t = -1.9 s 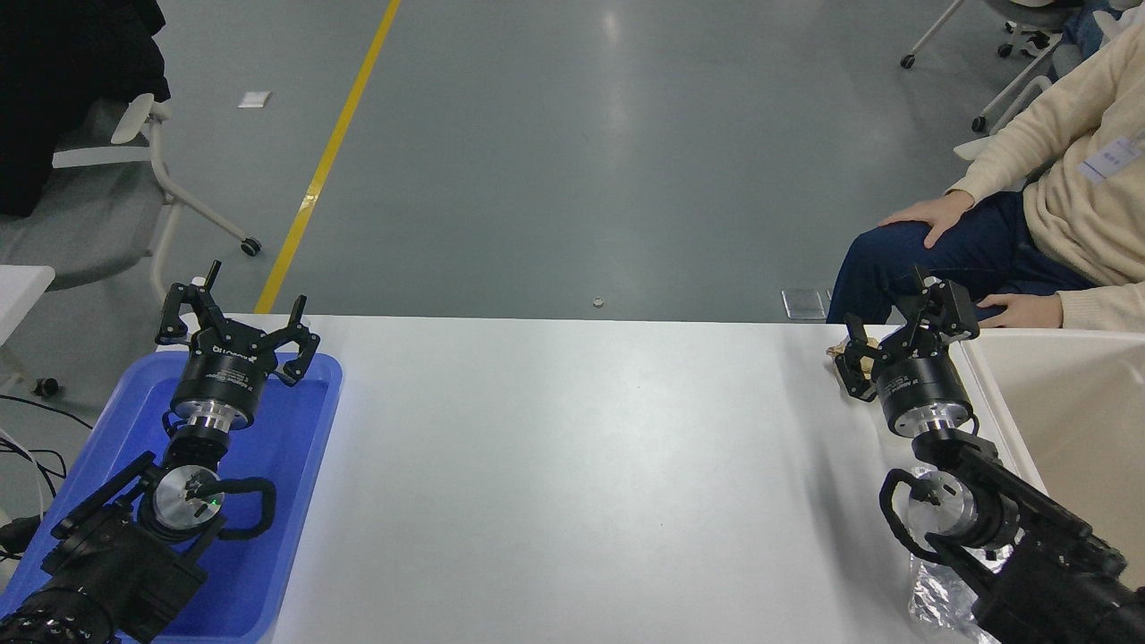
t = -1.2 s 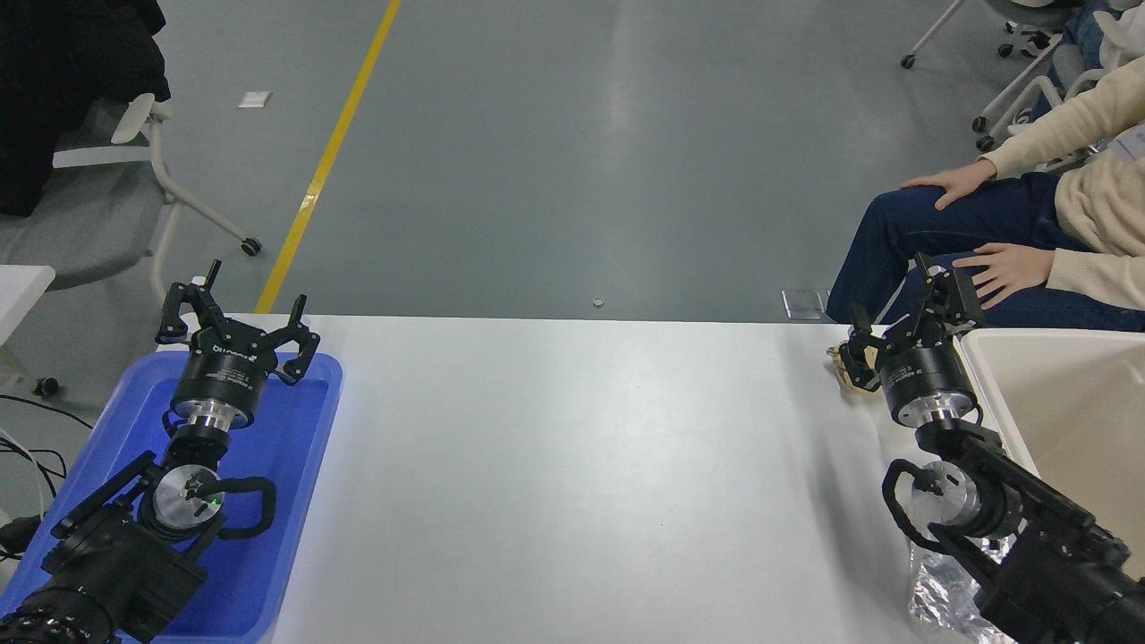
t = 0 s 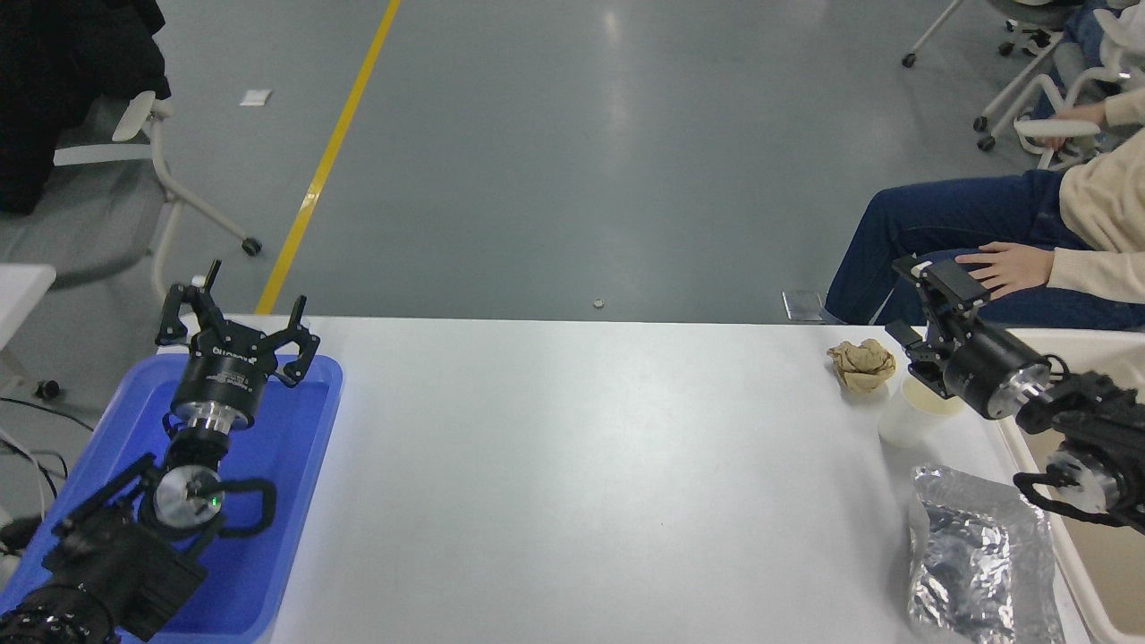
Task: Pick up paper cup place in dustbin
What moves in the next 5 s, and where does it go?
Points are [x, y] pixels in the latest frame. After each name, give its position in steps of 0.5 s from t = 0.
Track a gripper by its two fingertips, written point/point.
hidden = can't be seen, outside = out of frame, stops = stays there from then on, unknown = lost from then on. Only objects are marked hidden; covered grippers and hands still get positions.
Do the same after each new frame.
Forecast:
robot's right gripper: [891, 266]/[888, 324] [875, 309]/[925, 343] [926, 334]/[1011, 344] [963, 235]/[1070, 218] [973, 236]/[1083, 217] [957, 309]/[1050, 302] [942, 351]/[1022, 353] [941, 395]/[1014, 405] [940, 398]/[1010, 419] [935, 402]/[963, 412] [931, 417]/[931, 417]

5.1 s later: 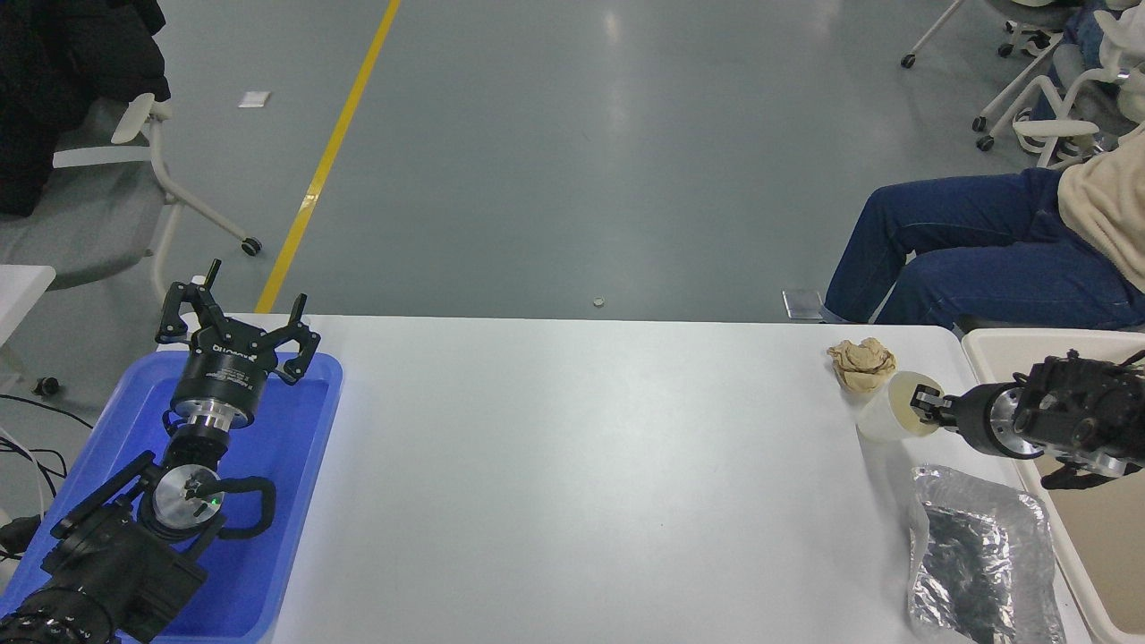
white paper cup: [898, 406] [895, 417] [914, 406] [926, 342] [976, 277] [1070, 275] [1141, 343] hidden hidden hidden [1129, 485]
robot's right gripper: [928, 417]/[928, 417] [927, 424]/[927, 424] [949, 408]/[949, 408] [965, 340]/[965, 340] [1002, 273]/[1002, 273] [1124, 265]/[1124, 265] outside outside outside outside outside

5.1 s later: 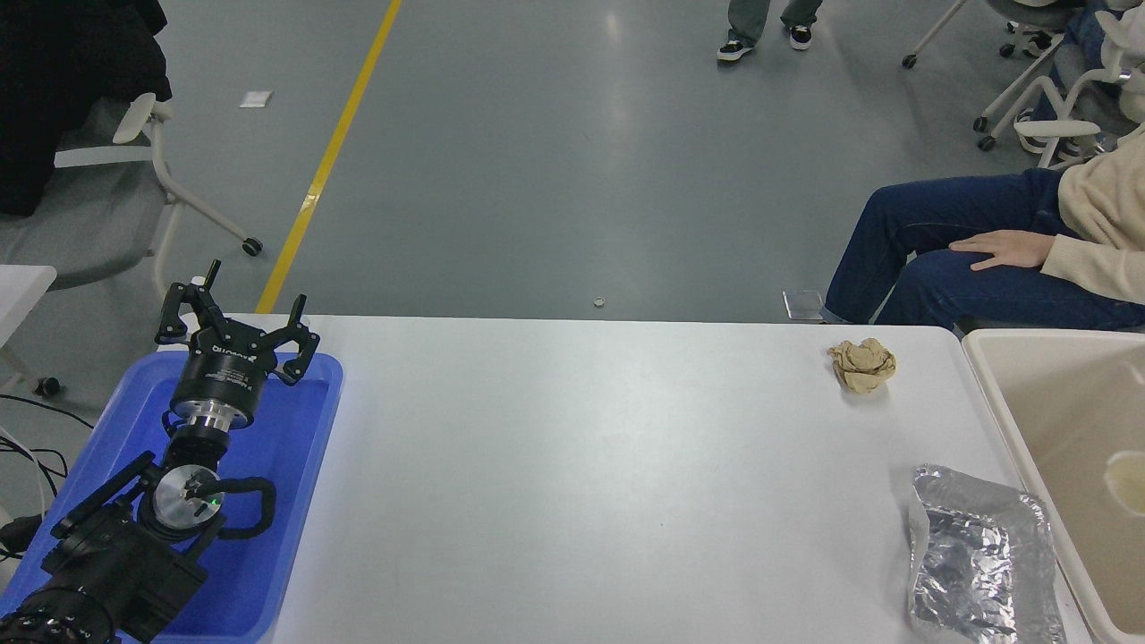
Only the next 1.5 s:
robot's right gripper: outside outside [1112, 430]/outside [1066, 425]/outside

